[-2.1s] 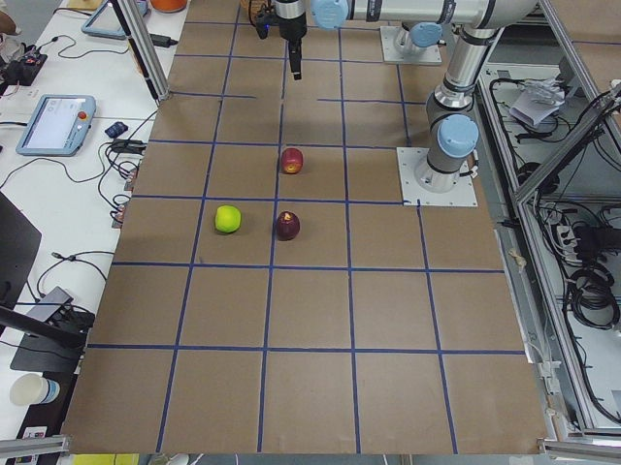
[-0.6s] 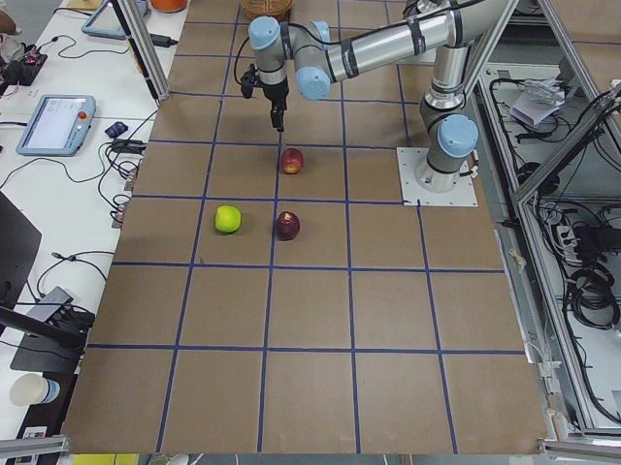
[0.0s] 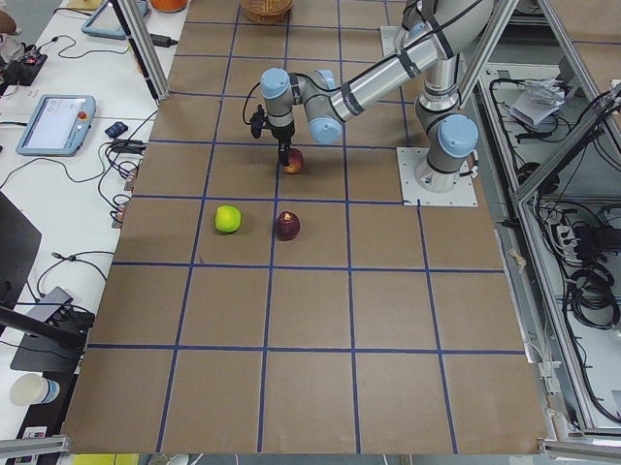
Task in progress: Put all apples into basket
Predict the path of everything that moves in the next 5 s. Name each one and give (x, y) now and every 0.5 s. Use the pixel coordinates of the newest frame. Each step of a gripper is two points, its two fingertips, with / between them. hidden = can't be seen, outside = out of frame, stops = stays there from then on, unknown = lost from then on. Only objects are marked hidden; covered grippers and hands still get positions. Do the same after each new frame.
red-yellow apple: (292, 161) (294, 137) (296, 113) (298, 89) (300, 79) (301, 72) stops
robot's left gripper: (287, 167)/(288, 147) (292, 171)/(292, 152) (291, 148)/(290, 133) (297, 101)/(296, 88) (300, 83)/(299, 71) (298, 83)/(297, 66) (288, 102)/(289, 85) (279, 148)/(280, 128) (275, 199)/(282, 175) (278, 231)/(286, 207) (280, 235)/(288, 212)
robot's right gripper: outside outside outside outside outside outside outside (292, 20)/(297, 8) (287, 49)/(294, 36) (289, 63)/(296, 50) (290, 71)/(296, 59)

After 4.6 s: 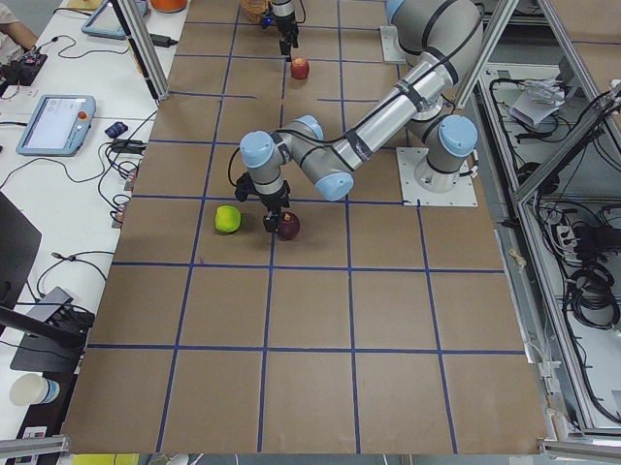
dark red apple: (287, 226) (287, 226) (287, 214) (287, 177) (286, 141) (286, 111) (287, 100) (288, 89) (286, 87) (282, 88) (279, 88)
robot's left gripper: (279, 233)/(287, 209) (280, 236)/(288, 212) (285, 240)/(292, 216) (281, 233)/(288, 212) (276, 169)/(282, 150) (291, 110)/(290, 95) (303, 93)/(299, 79) (302, 94)/(298, 78) (284, 99)/(281, 81) (262, 156)/(265, 136) (247, 199)/(251, 178)
robot's right gripper: (289, 65)/(295, 52) (291, 72)/(297, 60) (297, 78)/(303, 67) (294, 74)/(300, 64) (273, 30)/(280, 21) outside outside outside outside outside (258, 4)/outside

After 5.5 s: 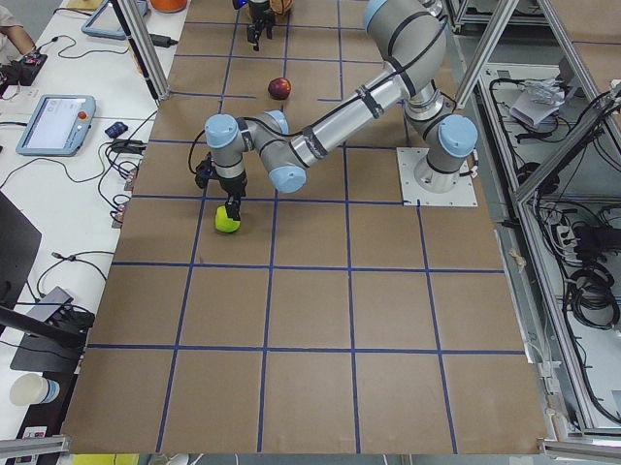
dark red apple: (279, 88) (279, 88) (280, 88) (279, 83) (274, 52) (269, 20) hidden hidden hidden hidden hidden
green apple: (228, 219) (228, 219) (227, 218) (228, 209) (248, 170) (268, 131) (275, 115) (282, 100) (289, 85) stops
robot's left gripper: (238, 220)/(243, 198) (233, 230)/(238, 208) (225, 231)/(231, 209) (221, 226)/(227, 206) (237, 192)/(241, 172) (266, 143)/(268, 124) (289, 94)/(285, 79) (295, 88)/(290, 73) (293, 87)/(288, 71) (279, 89)/(275, 71) (269, 109)/(269, 91)
robot's right gripper: (257, 51)/(269, 40) (263, 80)/(276, 70) (269, 93)/(281, 82) (273, 100)/(285, 89) (271, 93)/(282, 83) (262, 35)/(272, 26) (267, 0)/outside outside outside outside outside

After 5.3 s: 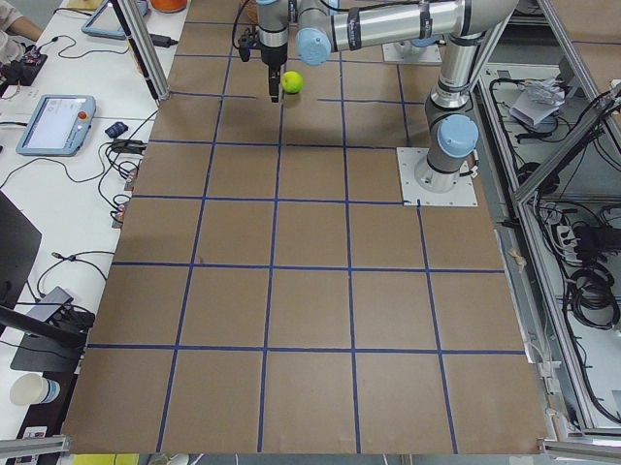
green apple: (292, 82) (292, 82) (292, 82) (292, 82) (292, 82) (292, 82) (292, 81) (288, 74) (284, 66) (280, 59) hidden
robot's left gripper: (275, 103)/(276, 84) (282, 87)/(283, 68) (287, 87)/(287, 68) (291, 92)/(291, 73) stops
robot's right gripper: (265, 10)/outside (268, 51)/(279, 39) (272, 71)/(286, 60) (278, 80)/(288, 68) (284, 84)/(288, 72) (291, 89)/(291, 76) (293, 89)/(292, 75) (294, 91)/(292, 76) (292, 92)/(289, 78) (282, 71)/(281, 58) (263, 1)/outside

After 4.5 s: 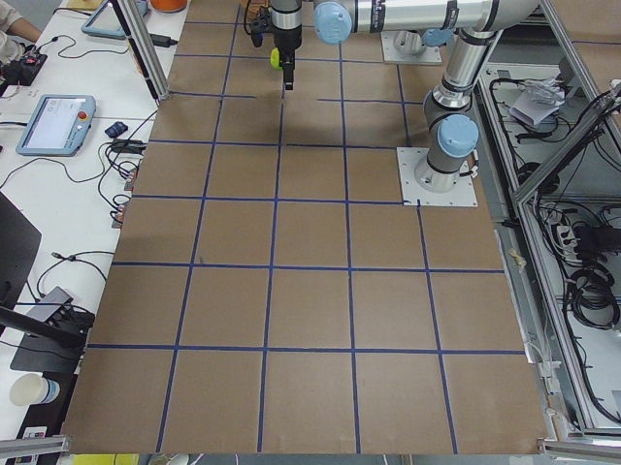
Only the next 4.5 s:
green apple: (280, 59) hidden hidden hidden hidden (266, 2) stops
robot's right gripper: (283, 74)/(282, 61) (264, 4)/outside outside outside (262, 2)/outside outside outside outside outside outside

